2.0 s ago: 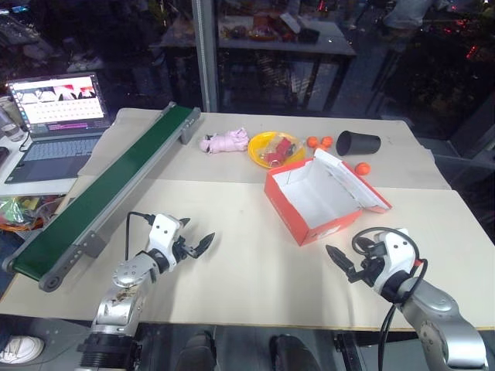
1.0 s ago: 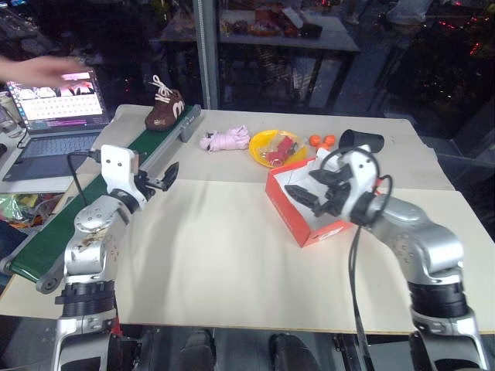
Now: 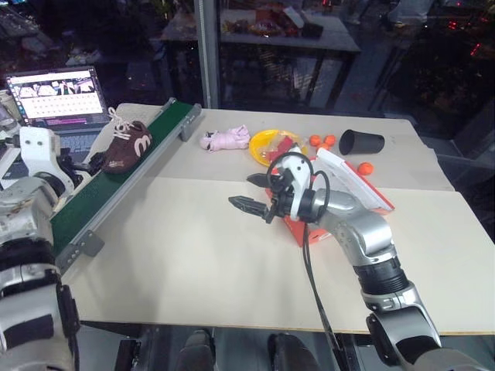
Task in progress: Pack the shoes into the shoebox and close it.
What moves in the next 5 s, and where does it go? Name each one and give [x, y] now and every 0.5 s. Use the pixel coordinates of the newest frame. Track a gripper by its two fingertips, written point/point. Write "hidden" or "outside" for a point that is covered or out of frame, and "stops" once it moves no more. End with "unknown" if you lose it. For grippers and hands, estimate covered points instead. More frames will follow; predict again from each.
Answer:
brown shoe with pink laces: [127, 147] [106, 169] [94, 185] [156, 124] [251, 108] [265, 107] [268, 107] [321, 153] [317, 186] [308, 188] [310, 188]
left gripper: [106, 154]/[71, 149] [99, 177]/[76, 168] [92, 190]/[79, 181] [152, 131]/[141, 124] [245, 117]/[232, 113] [258, 117]/[244, 114] [268, 117]/[244, 114] [225, 138]/[201, 137] [217, 145]/[193, 142] [206, 149]/[180, 145] [156, 164]/[125, 161]
right gripper: [228, 199]/[246, 179] [232, 200]/[251, 179] [237, 199]/[256, 179] [240, 165]/[261, 156] [256, 111]/[272, 109] [269, 114]/[281, 112] [271, 115]/[283, 113] [325, 154]/[329, 137] [319, 188]/[325, 174] [302, 179]/[321, 164] [263, 191]/[281, 171]

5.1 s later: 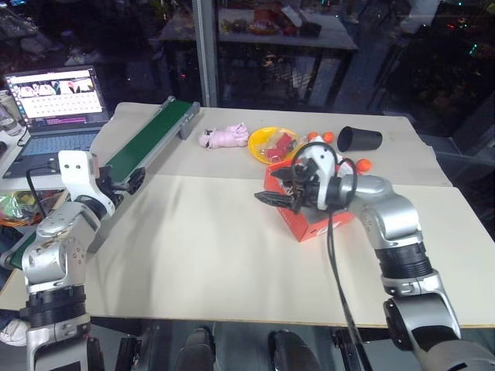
brown shoe with pink laces: [311, 189] [311, 189] [311, 189] [311, 189] [313, 189] [314, 189] [325, 192] [322, 191] [318, 190] stops
brown shoe with pink laces: hidden hidden hidden [136, 131] [116, 151] [97, 169] [129, 162] [191, 142] [253, 122] [299, 115] [330, 147]
red shoebox with hinged lid: [321, 194] [321, 194] [321, 194] [322, 194] [324, 195] [325, 195] [336, 198] [333, 197] [329, 196] stops
left gripper: [144, 168]/[111, 165] [134, 173]/[101, 169] [125, 174]/[92, 169] [103, 173]/[71, 170] [90, 182]/[57, 180] [97, 189]/[67, 183] [126, 187]/[103, 178] [182, 166]/[162, 159] [238, 145]/[220, 140] [262, 137]/[239, 130] [225, 152]/[198, 147]
right gripper: [254, 195]/[271, 173] [242, 196]/[259, 175] [235, 201]/[253, 181] [231, 204]/[251, 184] [232, 204]/[252, 184] [238, 204]/[258, 183] [248, 197]/[267, 178] [264, 161]/[280, 150] [280, 125]/[294, 122] [299, 112]/[309, 111] [329, 155]/[338, 143]

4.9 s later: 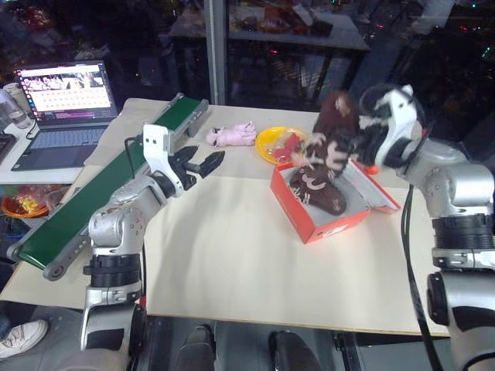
brown shoe with pink laces: [318, 190] [316, 189] [315, 201] [315, 201] [322, 202] [316, 201] [317, 201] [312, 198] [299, 194] [281, 196] [281, 197]
brown shoe with pink laces: [333, 135] [322, 195] [312, 216] [309, 217] [314, 218] [308, 216] [309, 216] [306, 213] [292, 209] [265, 206] [264, 206]
red shoebox with hinged lid: [329, 196] [326, 196] [322, 206] [318, 206] [326, 207] [319, 206] [320, 206] [316, 203] [303, 199] [288, 199] [290, 199]
left gripper: [225, 151]/[198, 146] [225, 156]/[197, 151] [224, 163]/[195, 158] [239, 192]/[214, 176] [260, 202]/[245, 176] [264, 206]/[254, 177] [261, 197]/[250, 165] [259, 192]/[247, 160] [260, 190]/[247, 157] [260, 186]/[245, 157] [262, 185]/[247, 155]
right gripper: [331, 145]/[340, 133] [322, 195]/[329, 183] [283, 209]/[292, 195] [276, 198]/[293, 177] [363, 193]/[382, 180] [383, 244]/[389, 226] [353, 246]/[360, 227] [349, 236]/[355, 219] [337, 221]/[344, 204] [315, 238]/[319, 220] [321, 250]/[326, 231]

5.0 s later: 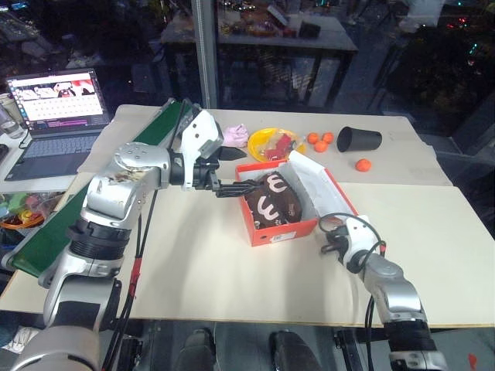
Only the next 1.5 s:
red shoebox with hinged lid: [290, 199] [283, 200] [276, 201] [269, 202]
left gripper: [262, 185]/[247, 155] [251, 186]/[236, 157] [241, 188]/[225, 158] [233, 194]/[217, 166]
right gripper: [321, 250]/[326, 231] [304, 241]/[307, 221] [287, 231]/[287, 211] [268, 228]/[266, 206]

